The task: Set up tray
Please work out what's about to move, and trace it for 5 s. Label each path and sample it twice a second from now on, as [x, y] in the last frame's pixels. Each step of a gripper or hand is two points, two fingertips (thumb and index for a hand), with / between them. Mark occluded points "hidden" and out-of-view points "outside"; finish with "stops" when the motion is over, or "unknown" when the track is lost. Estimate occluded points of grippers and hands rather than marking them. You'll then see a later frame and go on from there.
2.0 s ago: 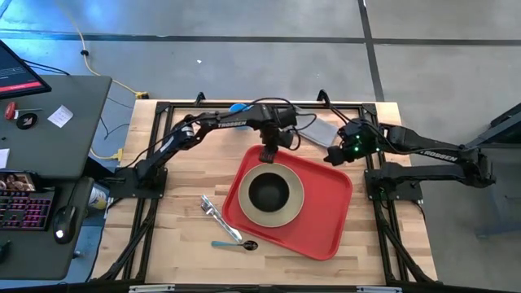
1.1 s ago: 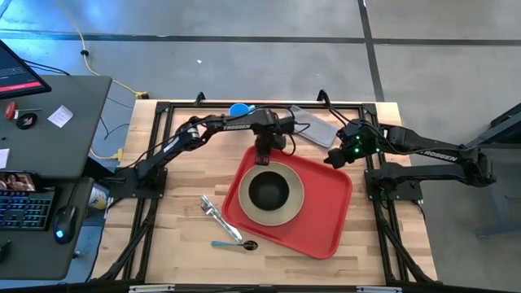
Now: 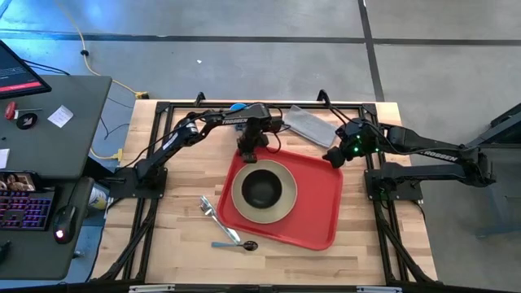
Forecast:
beige plate: [264, 191] [262, 191] [262, 191] [262, 191] [262, 191] [262, 191] [262, 191] [261, 192] [260, 199] [259, 205] [256, 195]
black bowl: [262, 189] [260, 189] [260, 189] [260, 189] [260, 189] [260, 189] [260, 189] [259, 189] [258, 197] [256, 204] [254, 194]
fork with blue handle: [219, 223] [218, 224] [218, 224] [218, 224] [218, 224] [218, 224] [218, 224] [218, 224] [211, 231] [202, 240] [202, 240]
table knife: [221, 219] [220, 220] [220, 220] [220, 220] [220, 220] [220, 220] [220, 220] [219, 220] [216, 224] [212, 227] [212, 227]
spoon with blue handle: [235, 246] [234, 247] [234, 247] [234, 247] [234, 247] [234, 247] [234, 247] [234, 247] [235, 253] [236, 262] [236, 262]
robot's left gripper: [239, 155]/[239, 155] [237, 159]/[237, 159] [237, 154]/[238, 156] [239, 148]/[240, 151] [254, 135]/[255, 137] [267, 126]/[267, 129] [248, 117]/[249, 120] [250, 132]/[250, 132] [249, 134]/[249, 135] stops
robot's right gripper: [323, 158]/[327, 155] [316, 146]/[320, 144] [321, 161]/[326, 159] [333, 175]/[339, 173] [332, 194]/[339, 192] [332, 205]/[342, 203] [330, 214]/[339, 212] [330, 210]/[338, 208] [332, 202]/[335, 201] [333, 197]/[336, 197] [330, 194]/[333, 194]

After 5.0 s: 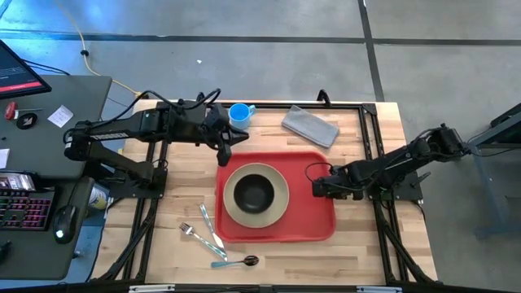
robot's left gripper: [248, 134]/[249, 137] [245, 136]/[246, 139] [245, 134]/[246, 137] [233, 111]/[235, 113] [230, 102]/[232, 104] [239, 114]/[240, 117] [238, 102]/[245, 111] [235, 114]/[238, 121] [234, 117]/[237, 123] [234, 110]/[237, 116] [233, 111]/[236, 117]
robot's right gripper: [330, 194]/[333, 194] [330, 193]/[333, 194] [325, 196]/[335, 197] [321, 185]/[331, 186] [314, 141]/[321, 140] [311, 122]/[317, 119] [317, 129]/[322, 125] [316, 128]/[322, 125] [315, 128]/[321, 126] [297, 161]/[303, 159] [286, 185]/[291, 182]

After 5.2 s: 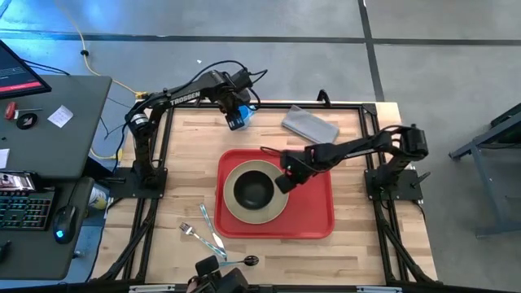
beige plate: [256, 191] [260, 191] [263, 192] stops
hand on the left: [201, 291]/[194, 282] [200, 291]/[193, 283] [200, 291]/[193, 282] [204, 291]/[196, 280] [206, 291]/[200, 280] [209, 288]/[204, 274] [208, 287]/[205, 272] [207, 287]/[204, 271] [210, 289]/[207, 275] [210, 290]/[207, 276] outside
robot's left gripper: [231, 112]/[234, 118] [230, 113]/[233, 119] [231, 112]/[234, 119] [232, 111]/[235, 117] [236, 116]/[237, 123] [239, 120]/[240, 126] [240, 116]/[240, 123] [237, 116]/[237, 122] [238, 118]/[238, 121] [241, 122]/[240, 130] [238, 121]/[238, 128]
robot's right gripper: [286, 187]/[291, 184] [290, 189]/[295, 187] [293, 198]/[297, 194] [296, 203]/[300, 199] [301, 179]/[306, 175] [312, 166]/[317, 162] [312, 165]/[317, 162] [313, 164]/[318, 160] [313, 161]/[318, 158] [314, 154]/[319, 150] [314, 154]/[319, 150]

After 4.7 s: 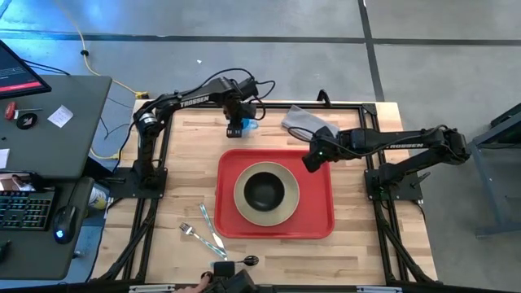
blue mug: [242, 123] [241, 124] [241, 124] [241, 122] [241, 121] [241, 120] [240, 117] [236, 122] [233, 141] [234, 156] [234, 161]
robot's left gripper: [239, 121]/[239, 130] [237, 123]/[237, 130] [241, 121]/[240, 128] [234, 124]/[233, 132] [237, 122]/[236, 129] [238, 115]/[238, 122] [237, 119]/[237, 121] [232, 127]/[232, 128] [237, 150]/[237, 150] [237, 161]/[237, 162] [235, 167]/[235, 168]

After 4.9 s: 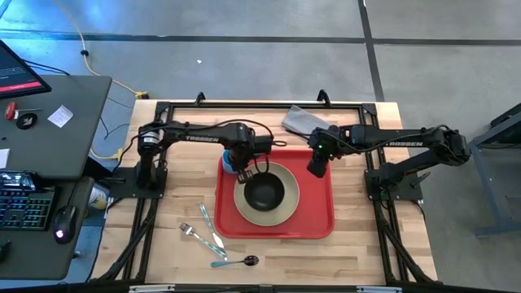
gray folded napkin: [310, 126] [310, 126] [310, 126] [310, 126] [310, 126] [310, 126] [310, 126] [310, 126] [309, 126] [311, 132] [315, 141]
robot's left gripper: [237, 167]/[237, 167] [238, 169]/[239, 172] [233, 169]/[236, 176] [237, 163]/[240, 169] [254, 141]/[257, 148] [259, 116]/[262, 123] [250, 99]/[254, 106] [260, 96]/[264, 102] [262, 112]/[265, 118] [263, 120]/[266, 126] [263, 119]/[266, 126]
robot's right gripper: [313, 157]/[316, 152] [312, 157]/[316, 151] [312, 156]/[316, 151] [309, 154]/[313, 149] [304, 147]/[308, 144] [310, 137]/[314, 135] [316, 128]/[324, 124] [318, 142]/[323, 136] [321, 146]/[325, 138] [320, 138]/[320, 137] [320, 137]/[320, 137]

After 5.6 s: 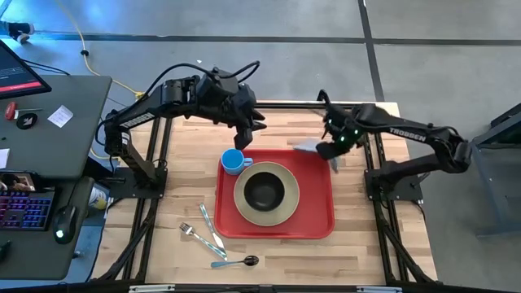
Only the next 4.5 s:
gray folded napkin: [320, 152] [315, 171] [310, 186] [308, 186] [308, 186] [309, 187] [311, 188] stops
robot's left gripper: [263, 118]/[265, 126] [261, 123]/[262, 131] [255, 125]/[256, 133] [256, 124]/[257, 133] [259, 121]/[260, 129] [258, 117]/[260, 125] [258, 115]/[260, 123] [258, 116]/[260, 123] [251, 116]/[253, 124] [250, 116]/[253, 124]
robot's right gripper: [329, 158]/[329, 158] [317, 189]/[317, 189] [302, 202]/[306, 200] [311, 174]/[320, 169] [307, 169]/[314, 164] [310, 171]/[316, 166] [318, 173]/[323, 168] [319, 174]/[326, 170] [309, 169]/[314, 165] [294, 170]/[299, 167]

